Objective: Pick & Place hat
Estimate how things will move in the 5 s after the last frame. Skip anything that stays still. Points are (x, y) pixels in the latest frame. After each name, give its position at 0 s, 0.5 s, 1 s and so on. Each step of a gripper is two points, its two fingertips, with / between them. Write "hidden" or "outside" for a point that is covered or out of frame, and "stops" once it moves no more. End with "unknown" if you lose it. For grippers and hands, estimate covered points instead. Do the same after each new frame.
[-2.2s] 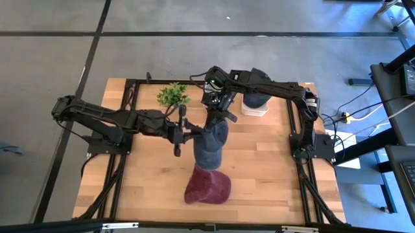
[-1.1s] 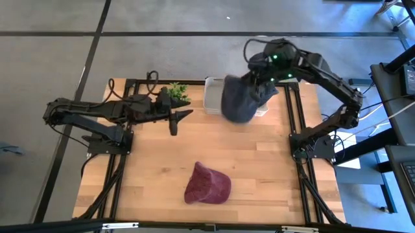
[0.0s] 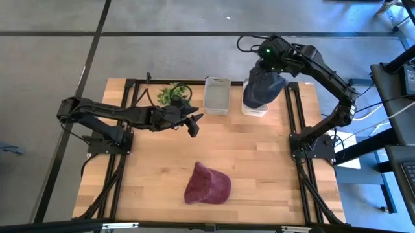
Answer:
robot's left gripper: (199, 109)/(203, 114) (199, 107)/(202, 112) (198, 107)/(202, 112) (198, 106)/(202, 112) (199, 109)/(203, 114) (196, 124)/(199, 129) (192, 148)/(195, 153) (188, 171)/(191, 176) (191, 176)/(195, 181) stops
robot's right gripper: (261, 64)/(262, 64) (259, 66)/(260, 65) (254, 74)/(255, 74) (256, 82)/(256, 81) (255, 78)/(261, 74) (230, 81)/(235, 73) (224, 84)/(228, 76) (220, 99)/(224, 91) (220, 108)/(224, 99) stops

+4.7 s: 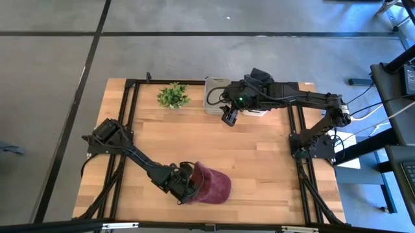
maroon cap: (207, 185) (208, 184) (213, 171) (221, 121) (217, 96) (215, 92) (214, 90) (212, 84) (213, 90) (212, 91) (211, 92)
robot's left gripper: (189, 178)/(194, 182) (191, 178)/(191, 179) (197, 166)/(198, 167) (216, 118)/(216, 120) (214, 83)/(215, 84) (214, 78)/(214, 79) (211, 77)/(212, 78) (210, 75)/(210, 76) (212, 79)/(213, 81) (214, 76)/(214, 79) (210, 71)/(212, 77)
robot's right gripper: (220, 107)/(224, 99) (223, 109)/(227, 101) (232, 104)/(236, 95) (255, 97)/(259, 88) (264, 99)/(269, 91) (266, 91)/(272, 84) (263, 92)/(270, 85) stops

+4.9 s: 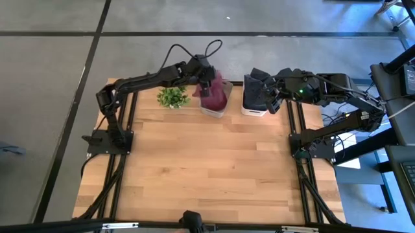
robot's left gripper: (212, 73)/(213, 79) (204, 103)/(203, 109) (205, 126)/(204, 131) (187, 133)/(184, 139) (176, 134)/(173, 140) (167, 128)/(164, 134) (159, 123)/(156, 129) (160, 116)/(159, 122) (163, 118)/(163, 124) stops
robot's right gripper: (262, 92)/(269, 85) (264, 93)/(271, 86) (252, 111)/(257, 104) (251, 146)/(249, 138) (250, 146)/(248, 138) (260, 142)/(257, 133) (265, 140)/(262, 131) (266, 135)/(264, 127) (264, 134)/(262, 126) (260, 137)/(260, 129) (260, 137)/(260, 129)

